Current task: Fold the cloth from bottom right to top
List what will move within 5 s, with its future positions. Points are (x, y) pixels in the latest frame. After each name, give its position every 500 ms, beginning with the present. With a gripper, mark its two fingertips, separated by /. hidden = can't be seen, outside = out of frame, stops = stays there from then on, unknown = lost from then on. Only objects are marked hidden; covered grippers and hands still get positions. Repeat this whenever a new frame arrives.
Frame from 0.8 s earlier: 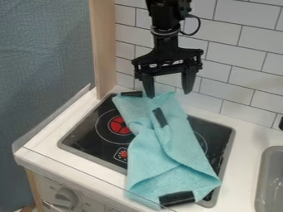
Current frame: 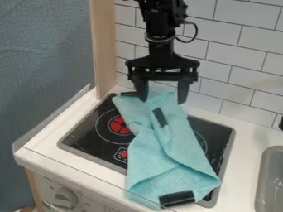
light blue cloth: (164, 151) (164, 151) (164, 151) (164, 151) (164, 151) (164, 151) (164, 150) (165, 150) (167, 141) (168, 133) (169, 124)
black robot gripper: (143, 101)/(181, 104) (163, 122)/(200, 134) (175, 142)/(210, 162) (178, 159)/(208, 184) (181, 177)/(206, 207) (184, 179)/(205, 205) (191, 186)/(199, 197) (195, 183)/(201, 193) (201, 158)/(207, 166) (207, 134)/(213, 139) (213, 110)/(219, 112)

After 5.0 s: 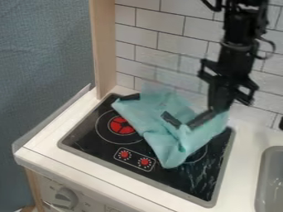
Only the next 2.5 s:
light blue cloth: (169, 124) (168, 121) (162, 121) (162, 121) (164, 122) (165, 123)
black robot gripper: (213, 110)/(219, 112) (189, 98)/(196, 100) (168, 103)/(175, 106) (165, 100)/(173, 104) (158, 90)/(174, 100) (153, 81)/(176, 96)

